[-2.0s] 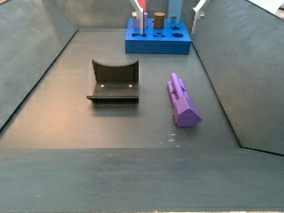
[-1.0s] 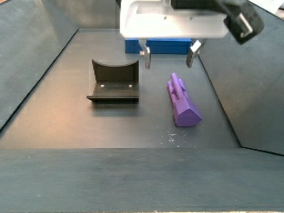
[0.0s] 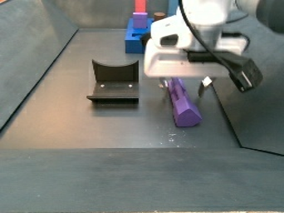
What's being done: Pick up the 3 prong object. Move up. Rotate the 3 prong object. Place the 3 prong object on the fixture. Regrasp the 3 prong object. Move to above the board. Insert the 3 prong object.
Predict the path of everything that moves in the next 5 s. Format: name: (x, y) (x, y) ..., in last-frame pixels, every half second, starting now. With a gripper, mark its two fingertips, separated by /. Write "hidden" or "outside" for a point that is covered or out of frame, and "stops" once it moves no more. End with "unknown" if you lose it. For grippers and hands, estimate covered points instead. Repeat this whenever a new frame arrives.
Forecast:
purple three-prong object: (183, 102) (185, 101) (186, 101) (187, 93) (188, 84) (189, 74) (182, 72) (174, 69) (168, 65) (166, 62) (167, 59)
gripper: (167, 96)/(197, 95) (177, 98)/(191, 98) (175, 96)/(188, 96) (174, 95)/(188, 95) (176, 82)/(190, 82) (173, 71)/(189, 72) (173, 68)/(190, 71) (174, 67)/(189, 72) (175, 66)/(188, 73) (178, 65)/(186, 74) (180, 65)/(183, 74)

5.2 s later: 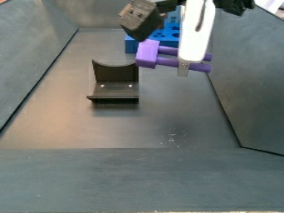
purple three-prong object: (167, 57) (171, 56) (175, 55) (179, 55) (182, 57) (181, 66) (178, 83) (175, 89) stops
gripper: (181, 65)/(182, 74) (184, 66)/(179, 73) (186, 67)/(176, 72) (188, 68)/(174, 71) (189, 69)/(173, 70) (188, 78)/(173, 78) (184, 94)/(170, 94) (191, 98)/(160, 99) (195, 83)/(161, 82) (200, 63)/(164, 64) (197, 63)/(167, 71)

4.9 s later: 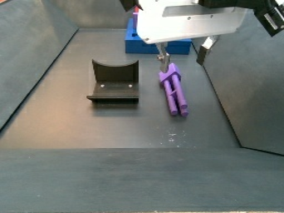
gripper: (197, 64)/(166, 70) (193, 61)/(170, 74) (187, 59)/(177, 76) (180, 58)/(185, 78) (175, 58)/(191, 78) (169, 59)/(197, 76) (166, 61)/(200, 74) (164, 65)/(201, 70) (164, 68)/(201, 70) (163, 85)/(196, 86) (161, 98)/(193, 99)

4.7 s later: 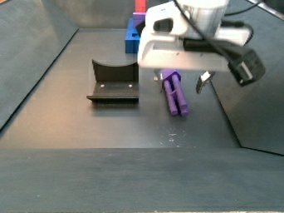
purple three-prong object: (174, 88) (176, 84) (178, 80) (181, 61) (185, 42) (180, 21) (168, 4) (155, 1) (141, 0) (124, 1) (114, 3)
gripper: (162, 90)/(195, 91) (167, 100)/(186, 101) (170, 90)/(185, 91) (172, 77)/(188, 78) (175, 56)/(192, 58) (175, 29)/(194, 30) (157, 10)/(175, 11) (144, 1)/(162, 3) (132, 3)/(150, 5) (114, 20)/(131, 22) (104, 19)/(121, 20)

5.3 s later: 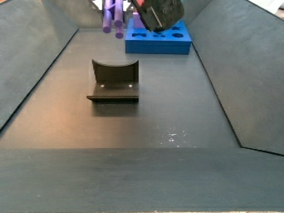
purple three-prong object: (114, 4) (115, 34) (115, 57) (114, 63) stops
gripper: (105, 19)/(122, 20) (107, 46)/(123, 45) (108, 72)/(122, 72) (96, 64)/(128, 63) (91, 39)/(127, 38) (89, 11)/(126, 9) outside outside outside outside outside

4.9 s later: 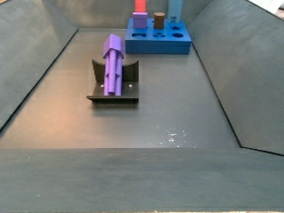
purple three-prong object: (114, 63) (114, 63) (114, 63) (114, 63) (114, 63) (114, 63) (114, 63) (113, 56) (106, 34) (101, 17) (96, 0)
gripper: outside outside outside outside (97, 15)/(133, 12) (100, 40)/(133, 37) (102, 59)/(132, 56) (107, 54)/(121, 53) (100, 32)/(115, 31) (94, 5)/(111, 4) outside

